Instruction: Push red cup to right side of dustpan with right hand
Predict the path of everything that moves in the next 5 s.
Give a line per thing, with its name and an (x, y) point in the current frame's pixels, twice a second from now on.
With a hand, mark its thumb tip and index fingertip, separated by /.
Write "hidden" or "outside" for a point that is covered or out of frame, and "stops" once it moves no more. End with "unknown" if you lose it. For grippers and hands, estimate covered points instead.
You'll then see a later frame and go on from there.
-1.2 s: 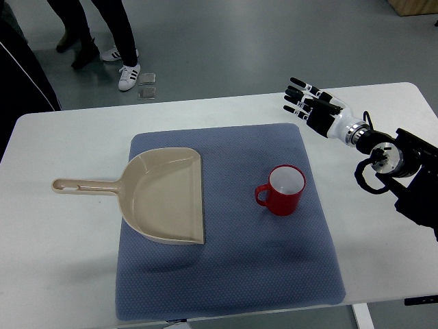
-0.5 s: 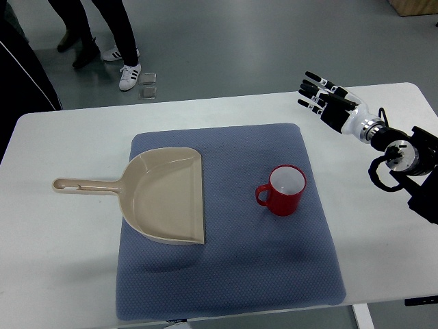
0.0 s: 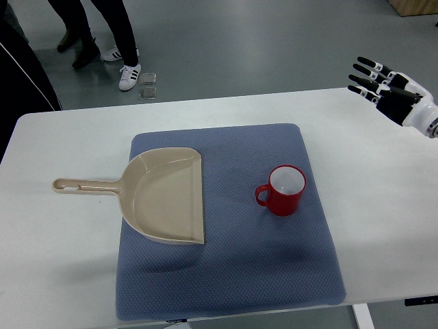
red cup: (283, 191) (283, 191) (283, 191) (283, 191) (283, 191) (281, 193) (277, 195) (274, 196) (266, 197) (253, 202) (238, 207)
right robot hand: (381, 93)/(358, 59) (381, 127)/(381, 97) (354, 164)/(347, 132) (330, 189)/(318, 155) (310, 196)/(298, 161) (293, 202)/(279, 165) (281, 204)/(266, 167) (270, 206)/(258, 168) (261, 208)/(249, 169) (248, 210)/(236, 171) (234, 214)/(222, 173)

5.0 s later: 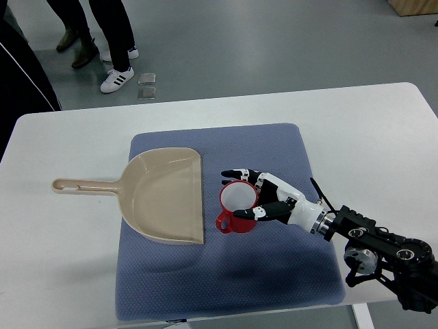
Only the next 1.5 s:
red cup: (237, 207) (227, 215) stops
right robot hand: (234, 214)/(222, 173) (222, 223)/(209, 182) (248, 179)/(240, 145) (275, 135)/(271, 108)

